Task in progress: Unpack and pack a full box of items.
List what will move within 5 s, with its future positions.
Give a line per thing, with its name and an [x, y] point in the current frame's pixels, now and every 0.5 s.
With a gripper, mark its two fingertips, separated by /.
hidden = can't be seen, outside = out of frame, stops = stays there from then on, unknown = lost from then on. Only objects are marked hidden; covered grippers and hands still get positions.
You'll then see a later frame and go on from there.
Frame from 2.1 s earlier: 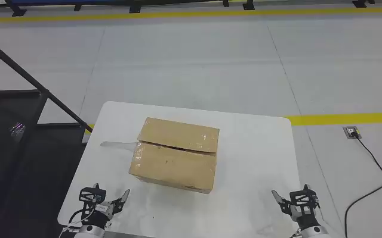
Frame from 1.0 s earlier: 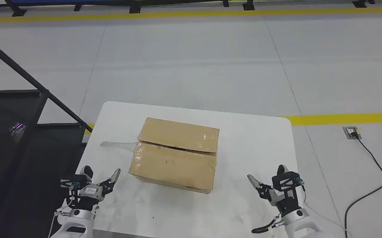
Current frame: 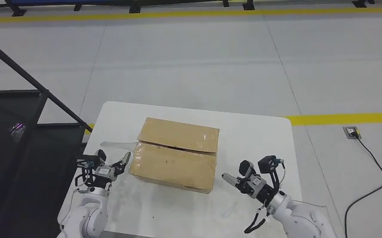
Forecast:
robot's left gripper: [99, 151]/[131, 153] [109, 151]/[140, 156] [97, 158]/[129, 160] [90, 161]/[123, 163] [88, 161]/[123, 171] [113, 173]/[143, 198] [115, 173]/[144, 197] [117, 173]/[145, 197] [120, 174]/[147, 200] [119, 175]/[146, 201] [117, 177]/[144, 203]
robot's right gripper: [222, 177]/[242, 163] [219, 176]/[235, 162] [218, 168]/[227, 156] [224, 167]/[219, 156] [217, 218]/[214, 188] [213, 215]/[214, 187] [216, 190]/[215, 172] [208, 153]/[207, 162] [210, 128]/[210, 139] [206, 99]/[215, 111] [196, 104]/[214, 113]

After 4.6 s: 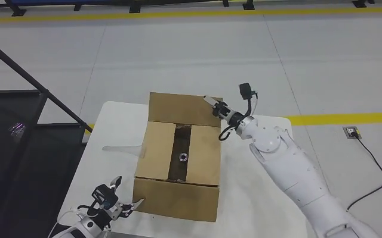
robot's left gripper: [118, 175]/[145, 201] [118, 178]/[145, 204] [97, 171]/[132, 191] [92, 172]/[126, 190] [101, 174]/[133, 195] [112, 164]/[144, 184] [109, 154]/[141, 168] [81, 161]/[116, 168] [80, 165]/[114, 169] [68, 161]/[104, 166] [96, 149]/[130, 170]
robot's right gripper: [205, 96]/[216, 108] [196, 103]/[214, 112] [174, 123]/[188, 128] [161, 143]/[180, 150] [156, 136]/[169, 146] [142, 131]/[154, 139] [128, 136]/[143, 142] [130, 148]/[142, 145] [155, 182]/[161, 161] [163, 179]/[166, 160] [206, 189]/[207, 160]

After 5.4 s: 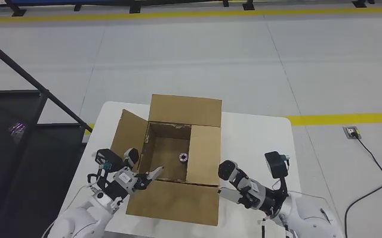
robot's left gripper: [134, 149]/[164, 170] [151, 151]/[176, 168] [185, 158]/[202, 166] [194, 159]/[209, 165] [208, 153]/[224, 164] [228, 157]/[249, 168] [225, 148]/[247, 160] [142, 131]/[153, 142] [91, 157]/[90, 170] [93, 159]/[91, 172] [93, 158]/[91, 173]
robot's right gripper: [220, 194]/[221, 165] [227, 177]/[225, 155] [252, 178]/[247, 158] [256, 178]/[250, 158] [296, 168]/[284, 150] [311, 169]/[297, 152] [295, 168]/[297, 147] [202, 155]/[228, 128] [172, 166]/[198, 141] [183, 160]/[208, 140] [190, 153]/[198, 147]

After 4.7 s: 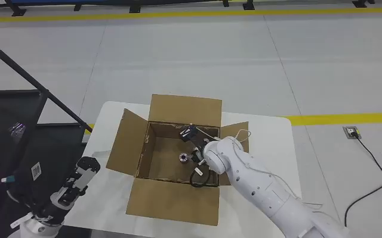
small spray can: [198, 152] [195, 145] [238, 112] [276, 145] [271, 158] [266, 152] [264, 149] stops
metal cylindrical part: [183, 158] [183, 158] [183, 158] [183, 158] [183, 158] [183, 158] [183, 158] [183, 158] [183, 158] [183, 158] [175, 151]
robot's left gripper: [93, 159]/[91, 173] [93, 158]/[91, 172] [93, 158]/[91, 173] [93, 159]/[91, 173] [93, 159]/[91, 173] [93, 158]/[91, 173] [93, 158]/[91, 173] [78, 158]/[80, 162] [75, 165]/[74, 170] [76, 168]/[75, 173] [78, 167]/[78, 171]
robot's right gripper: [186, 160]/[208, 142] [189, 149]/[195, 144] [236, 113]/[247, 109] [274, 141]/[283, 141] [270, 154]/[278, 154] [260, 151]/[293, 151] [239, 116]/[281, 104] [184, 143]/[215, 120] [167, 165]/[192, 142] [176, 165]/[192, 152] [170, 153]/[176, 149]

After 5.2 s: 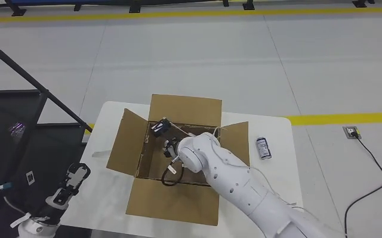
cardboard box: [180, 156] [180, 156] [180, 156] [180, 156] [180, 156] [180, 156] [178, 155] [175, 155] [169, 153] stops
metal cylindrical part: [169, 147] hidden [270, 168] [267, 175] [264, 179] stops
robot's left gripper: [83, 164]/[83, 170] [98, 158]/[99, 167] [106, 156]/[107, 164] [104, 155]/[104, 163] [102, 156]/[102, 164] [102, 157]/[103, 165] [101, 158]/[102, 166] [97, 159]/[99, 167] [99, 160]/[102, 167] [101, 158]/[105, 165] [93, 160]/[97, 165]
robot's right gripper: [165, 149]/[171, 144] [219, 125]/[229, 121] [272, 154]/[281, 153] [264, 174]/[271, 173] [260, 179]/[268, 179] [252, 176]/[275, 175] [256, 136]/[291, 139] [219, 149]/[245, 149] [217, 137]/[248, 135] [237, 124]/[270, 125] [256, 124]/[291, 129]

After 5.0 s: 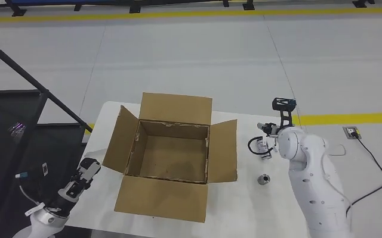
small spray can: [263, 148] [263, 148] [265, 143] [260, 121] [227, 107] [186, 135] [189, 150] hidden hidden hidden [159, 165]
robot's left gripper: [93, 160]/[97, 165] [97, 158]/[103, 163] [97, 158]/[102, 163] [97, 159]/[103, 164] [78, 161]/[80, 163] [69, 167]/[67, 170] [71, 171]/[69, 175] [73, 170]/[71, 176] [77, 168]/[76, 174] [87, 163]/[88, 169] [91, 162]/[91, 167]
robot's right gripper: [256, 124]/[291, 129] [254, 144]/[286, 144] [258, 148]/[271, 148] [260, 116]/[268, 117] [213, 105]/[223, 103] [179, 142]/[187, 138] [183, 156]/[193, 150] [158, 156]/[185, 139] [182, 149]/[220, 128] [259, 149]/[299, 150] [254, 172]/[288, 175]

